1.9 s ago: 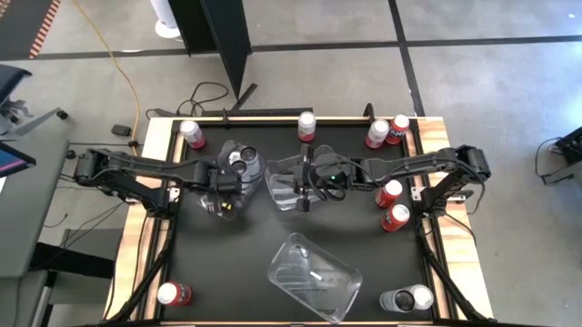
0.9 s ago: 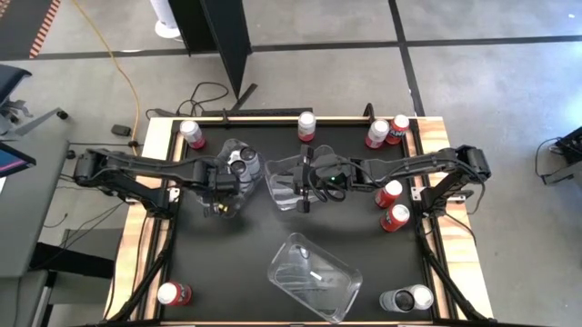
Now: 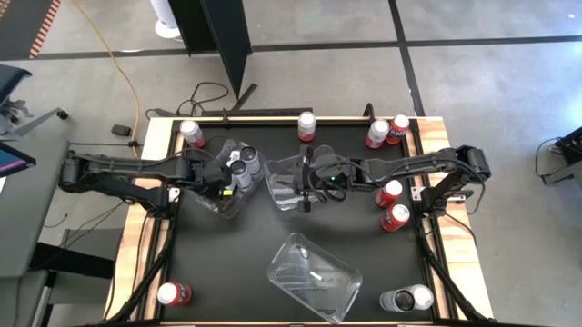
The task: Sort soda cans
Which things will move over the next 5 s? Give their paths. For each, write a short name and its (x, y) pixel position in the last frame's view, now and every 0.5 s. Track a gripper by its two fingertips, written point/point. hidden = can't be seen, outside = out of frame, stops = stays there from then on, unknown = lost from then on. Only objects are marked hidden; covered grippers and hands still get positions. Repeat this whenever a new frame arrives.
clear plastic bin: (230, 179) (230, 179) (230, 178) (230, 178) (230, 177) (231, 175) (231, 174) (232, 173) (231, 171) (231, 168) (231, 166)
robot's left gripper: (222, 194)/(222, 194) (222, 197)/(222, 197) (222, 191)/(222, 191) (222, 188)/(222, 188) (221, 184)/(221, 184) (221, 184)/(221, 184) (219, 191)/(219, 191) (221, 182)/(221, 182) (225, 180)/(225, 180) (224, 176)/(224, 176) (227, 172)/(227, 172)

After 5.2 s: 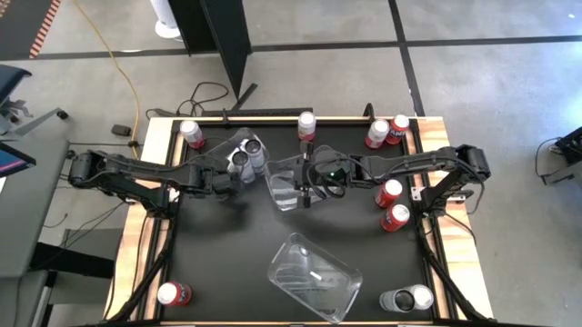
clear plastic bin: (231, 164) (232, 162) (236, 158) (239, 153) (241, 152) (243, 151) stops
silver can: (256, 155) (257, 153) (261, 151) (265, 148) (266, 147) stops
silver can: (243, 167) (245, 165) (248, 162) (251, 158) (252, 157) (253, 155) stops
silver can: hidden hidden hidden (226, 174) (228, 169) (231, 165) (234, 157) (239, 144) (245, 136) (251, 132) (258, 129)
robot's left gripper: (227, 170)/(227, 170) (229, 166)/(229, 166) (232, 160)/(232, 160) (237, 152)/(237, 152) (241, 144)/(241, 144) (242, 138)/(242, 138) (243, 135)/(243, 135) (244, 132)/(244, 132) (246, 129)/(246, 129) (248, 125)/(248, 125) (263, 122)/(263, 122)

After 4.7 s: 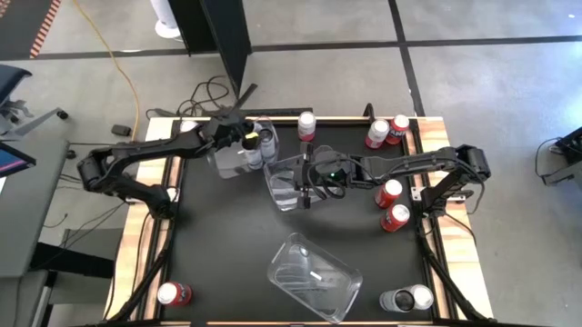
silver can: (254, 131) (260, 128) (264, 127) stops
robot's left gripper: (254, 124)/(254, 124) (263, 120)/(263, 120) (259, 116)/(259, 116) (262, 114)/(262, 114) (267, 115)/(267, 115) (267, 112)/(267, 112) (258, 109)/(258, 109) (242, 149)/(242, 149) (243, 172)/(243, 172) stops
robot's right gripper: (277, 176)/(277, 168) (278, 178)/(279, 170) (278, 177)/(279, 169) (277, 176)/(278, 169) (278, 177)/(279, 169) (278, 177)/(279, 169) (287, 177)/(287, 168) (323, 155)/(328, 141) (308, 116)/(319, 106) (300, 119)/(313, 109) (298, 123)/(312, 112)

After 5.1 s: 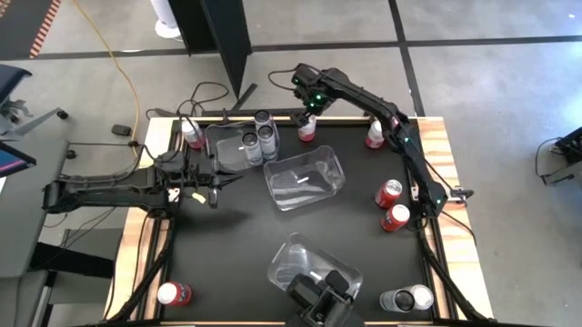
white and pink can: (306, 126) (306, 128) (304, 130) (304, 130) (307, 129) (305, 157) (311, 163) (317, 167) stops
robot's right gripper: (299, 122)/(312, 111) (296, 130)/(309, 120) (294, 129)/(305, 120) (296, 136)/(306, 126) (300, 129)/(310, 116) (302, 165)/(312, 150) (309, 167)/(321, 156) (311, 167)/(322, 157) (311, 162)/(324, 153) stops

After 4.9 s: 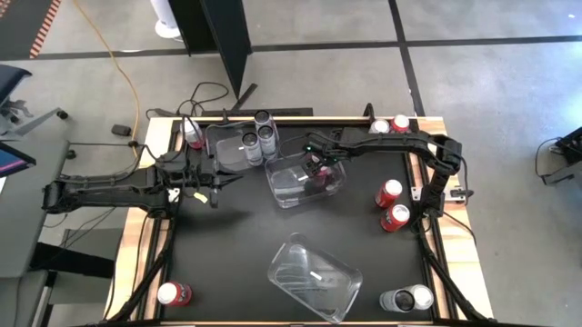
white and pink can: (376, 134) (376, 134) (376, 134) (376, 134) (376, 134) (376, 134) (376, 133) (372, 133) (368, 132) (364, 130) (346, 137)
robot's right gripper: (310, 165)/(327, 153) (311, 160)/(327, 147) (311, 153)/(329, 140) (344, 135)/(366, 126) (363, 128)/(386, 126) (368, 126)/(390, 127) (365, 128)/(386, 130) (362, 127)/(382, 128) (360, 129)/(377, 129) (354, 127)/(371, 124) (341, 136)/(356, 127)

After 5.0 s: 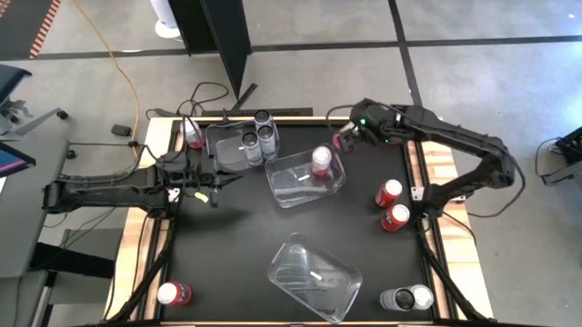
white and pink can: (346, 137) (308, 157) (296, 164) (299, 166) stops
robot's right gripper: (341, 136)/(356, 127) (305, 156)/(315, 141) (294, 164)/(302, 148) (291, 170)/(299, 155) (292, 170)/(301, 156) (292, 165)/(304, 152) (292, 165)/(305, 151) (293, 166)/(307, 151) (292, 169)/(305, 152) (293, 167)/(306, 149) (292, 163)/(306, 143)

